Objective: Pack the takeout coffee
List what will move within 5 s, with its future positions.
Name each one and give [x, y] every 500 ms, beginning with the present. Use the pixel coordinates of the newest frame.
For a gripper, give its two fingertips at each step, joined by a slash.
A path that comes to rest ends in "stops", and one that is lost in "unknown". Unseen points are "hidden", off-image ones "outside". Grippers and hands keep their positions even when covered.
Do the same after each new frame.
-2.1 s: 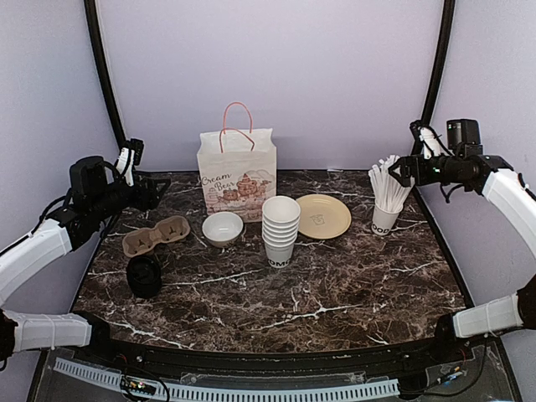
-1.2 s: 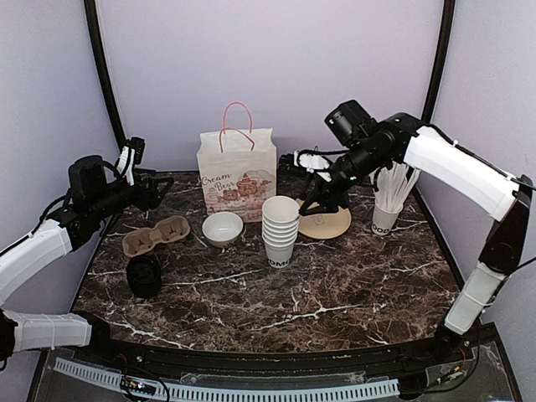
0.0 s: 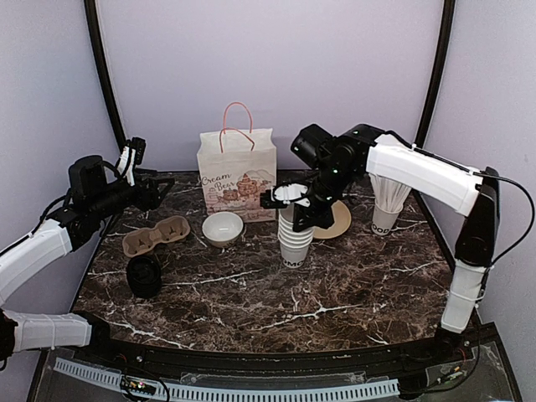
stack of white paper cups: [295, 234] [365, 228] [393, 228] [410, 230] [418, 232] stops
single white paper cup: [296, 219] [369, 213] [398, 214] [415, 216] [424, 215] [429, 189] [396, 177] [320, 212] [261, 257] [259, 261] [258, 265]
robot's left gripper: [156, 173]/[173, 181] [157, 175]/[174, 183] [157, 175]/[174, 183] [157, 175]/[174, 182] [157, 174]/[174, 182] [157, 174]/[174, 182] [156, 166]/[171, 170] [132, 219]/[149, 219] [125, 247]/[142, 248] [122, 258]/[139, 259] [123, 262]/[134, 263]
robot's right gripper: [296, 229]/[296, 228] [370, 217]/[370, 216] [415, 218]/[416, 217] [420, 220]/[423, 216] [422, 215]/[422, 215] [436, 190]/[436, 189] [415, 162]/[416, 161] [318, 219]/[318, 219] [263, 256]/[263, 255] [258, 261]/[258, 260] [258, 270]/[257, 261]

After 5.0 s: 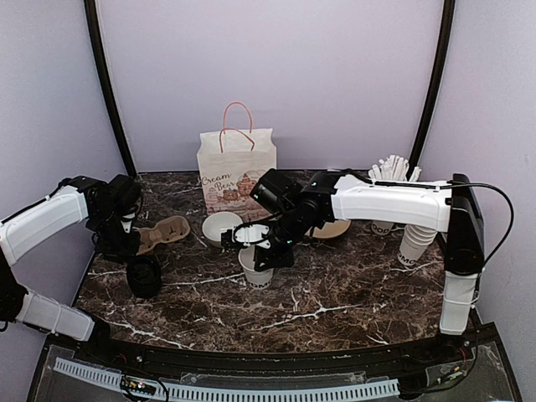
black plastic cup lid: [143, 270] [142, 266] [142, 251] [170, 217] [198, 182] [223, 153] [233, 154] [236, 156] [239, 159] [245, 164] [272, 176]
robot's left gripper: [123, 262]/[134, 263] [126, 264]/[132, 264] [128, 254]/[130, 254] [173, 184]/[174, 184] [211, 157]/[211, 156] [220, 160]/[221, 160] [223, 163]/[224, 163] [224, 164]/[224, 164] [228, 166]/[228, 166] [231, 168]/[231, 168] [221, 184]/[228, 182]
robot's right gripper: [257, 270]/[257, 261] [263, 254]/[262, 244] [269, 247]/[269, 237] [273, 191]/[277, 172] [248, 155]/[244, 159] [233, 153]/[230, 161] [229, 154]/[230, 163] [234, 151]/[231, 164] [244, 152]/[236, 168] [244, 155]/[240, 168] [270, 171]/[277, 172]

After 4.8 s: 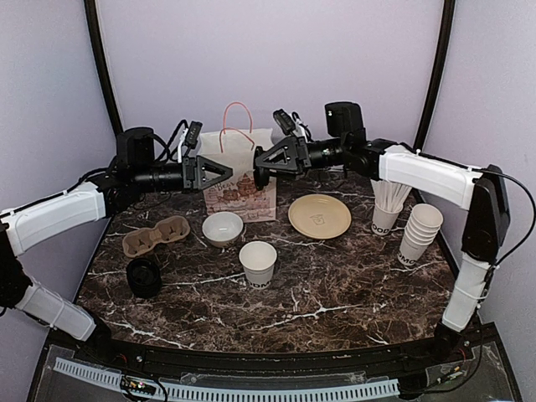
single white paper cup: [258, 265] [258, 265] [258, 265] [259, 263] [271, 263] [286, 267] [294, 272] stops
black plastic cup lid: [260, 168] [298, 196] [301, 207] [299, 212] [299, 215] [300, 222] [301, 236] [300, 248] [297, 258] [296, 261] [295, 266]
robot's left gripper: [228, 176]/[232, 173] [206, 222]/[217, 223] [225, 263]/[237, 276] [239, 264]/[249, 283] [256, 265]/[263, 284] [281, 272]/[286, 293] [265, 256]/[274, 283] [237, 256]/[251, 280] [232, 257]/[247, 280] stops
robot's right gripper: [258, 163]/[261, 170] [286, 202]/[296, 187] [292, 216]/[301, 197] [291, 223]/[299, 203] [293, 226]/[300, 206] [296, 231]/[302, 210] [302, 251]/[303, 226] [298, 268]/[296, 240] [298, 274]/[296, 246] [297, 277]/[295, 248] [297, 284]/[293, 249]

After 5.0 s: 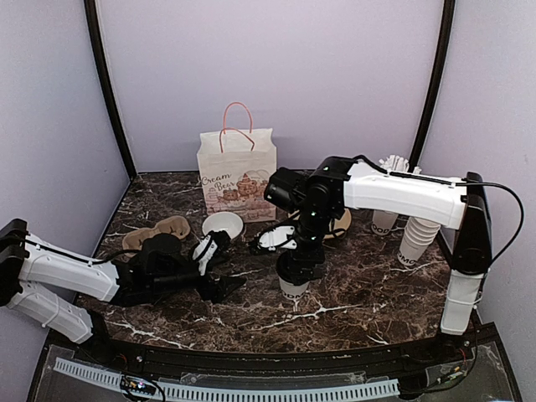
robot's left gripper: [230, 258]/[245, 281] [256, 241]/[274, 254] [268, 252]/[286, 260] [275, 252]/[292, 259] [277, 255]/[292, 260] [277, 257]/[289, 259] [274, 256]/[289, 259] [256, 238]/[271, 239] [265, 254]/[277, 252] [267, 258]/[279, 256] [268, 259]/[279, 258]
robot's right gripper: [297, 284]/[293, 249] [313, 251]/[315, 219] [325, 247]/[330, 243] [318, 251]/[322, 249] [311, 256]/[313, 255] [309, 258]/[311, 259] [309, 253]/[312, 254] [320, 259]/[323, 258] [314, 272]/[319, 267] stops

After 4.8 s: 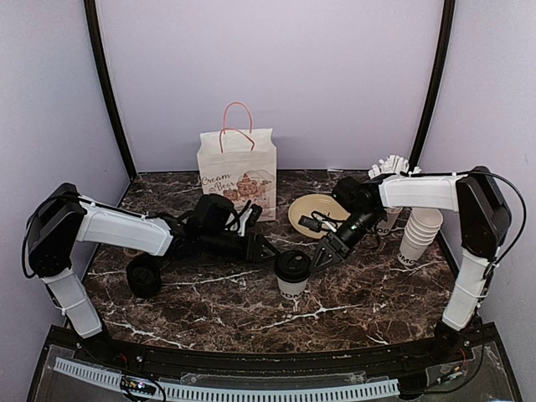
robot's left gripper: [267, 258]/[279, 257] [265, 259]/[275, 259] [256, 252]/[271, 251] [263, 242]/[280, 243] [273, 251]/[286, 252] [275, 253]/[287, 253] [271, 251]/[287, 252] [266, 217]/[286, 230] [286, 229]/[300, 257] [292, 243]/[305, 271] [290, 242]/[304, 270]
robot's right gripper: [311, 271]/[318, 268] [312, 257]/[320, 254] [312, 245]/[321, 239] [321, 258]/[327, 250] [314, 264]/[318, 261] [311, 264]/[315, 265] [310, 257]/[316, 256] [323, 231]/[327, 223] [348, 213]/[355, 197] stops

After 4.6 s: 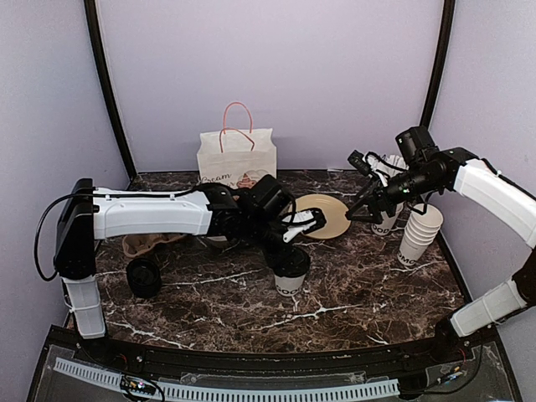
single white paper cup: [290, 274] [288, 268] [285, 263] [262, 256] [208, 241] [188, 242] [184, 244] stops
black plastic cup lid: [291, 261] [289, 255] [286, 249] [261, 241] [204, 226] [184, 229] [180, 232] stops
robot's left gripper: [292, 244]/[304, 270] [290, 241]/[304, 270] [288, 239]/[302, 263] [257, 225]/[275, 246] [192, 215]/[214, 230] [170, 221]/[193, 231] [165, 221]/[194, 233] [170, 182]/[201, 193] [194, 179]/[221, 193] [195, 184]/[222, 198] [197, 185]/[223, 199]
robot's right gripper: [348, 216]/[355, 200] [347, 216]/[355, 201] [346, 217]/[353, 202] [346, 218]/[353, 203] [342, 216]/[349, 203] [342, 215]/[349, 202] [341, 217]/[348, 204] [377, 190]/[387, 177] [418, 218]/[426, 209] [418, 223]/[421, 219] [423, 220]/[423, 219]

